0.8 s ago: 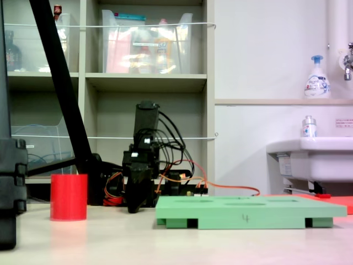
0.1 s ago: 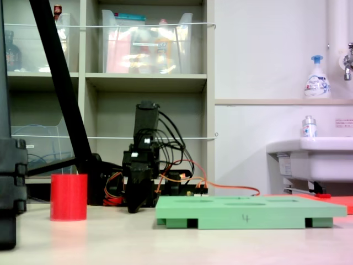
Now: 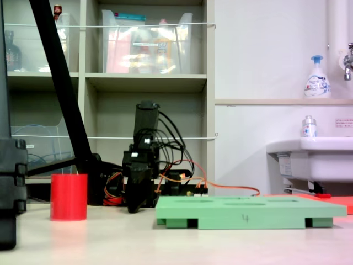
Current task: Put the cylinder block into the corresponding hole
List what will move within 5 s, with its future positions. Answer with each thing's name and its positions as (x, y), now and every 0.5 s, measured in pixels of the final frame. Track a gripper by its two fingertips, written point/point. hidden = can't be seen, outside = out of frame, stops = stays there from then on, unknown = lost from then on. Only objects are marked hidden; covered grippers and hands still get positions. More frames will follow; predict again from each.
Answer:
red cylinder block: (68, 197) (68, 197) (68, 197) (68, 197) (68, 197) (68, 197) (67, 197) (65, 198) (105, 179) (173, 149) (219, 140)
black robot gripper: (134, 213)/(131, 212) (117, 175)/(114, 175) (104, 149)/(99, 148) (102, 166)/(86, 163) (101, 183)/(73, 179) (88, 190)/(43, 187) (75, 191)/(26, 188) (71, 191)/(38, 189) (117, 174)/(87, 172) (193, 145)/(155, 143) (245, 138)/(201, 134)

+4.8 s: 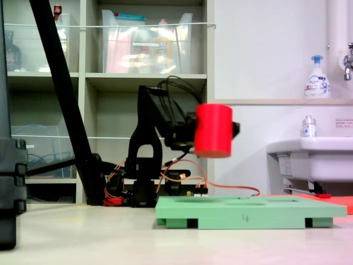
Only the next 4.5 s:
red cylinder block: (213, 130) (228, 154) (242, 178) (247, 191) (246, 196) stops
black robot gripper: (239, 128)/(195, 125) (253, 152)/(210, 148) (267, 176)/(224, 171) (267, 170)/(222, 164) (257, 143)/(210, 137) (193, 134)/(177, 125) (160, 191)/(155, 170) (148, 213)/(144, 212) (141, 213)/(138, 212) (140, 213)/(137, 213)

